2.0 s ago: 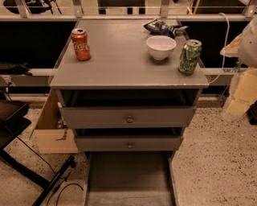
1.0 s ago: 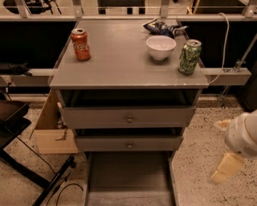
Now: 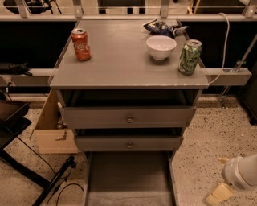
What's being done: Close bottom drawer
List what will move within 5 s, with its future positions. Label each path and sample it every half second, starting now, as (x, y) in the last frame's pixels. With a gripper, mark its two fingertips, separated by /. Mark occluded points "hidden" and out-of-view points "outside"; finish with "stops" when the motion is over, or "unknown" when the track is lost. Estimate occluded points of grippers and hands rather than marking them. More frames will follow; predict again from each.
robot gripper: (218, 159)/(206, 203) (216, 163)/(204, 204) (205, 180)/(197, 204) (195, 198)/(192, 204) (194, 204)/(192, 204) (195, 204)/(193, 204) outside outside outside outside outside

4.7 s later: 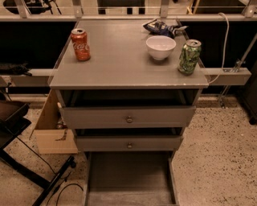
gray wooden drawer: (130, 181) (130, 180) (130, 178) (130, 174) (130, 171) (130, 169) (130, 167) (130, 165) (130, 164) stops
robot gripper: outside outside (154, 203)/(154, 204) (152, 195)/(152, 198) (150, 189)/(150, 192) (149, 185)/(149, 187) (149, 181)/(149, 183) (150, 179)/(150, 181) (152, 175)/(152, 177) (153, 172)/(153, 174) (153, 171)/(153, 174)

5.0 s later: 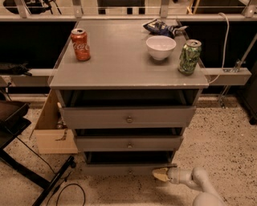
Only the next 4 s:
robot gripper: (153, 171)/(153, 174) (154, 170)/(151, 178) (157, 165)/(153, 184) (158, 165)/(152, 183) (154, 169)/(151, 178) (160, 172)/(160, 174) (182, 169)/(182, 171) (208, 165)/(206, 169) (222, 157)/(220, 161)

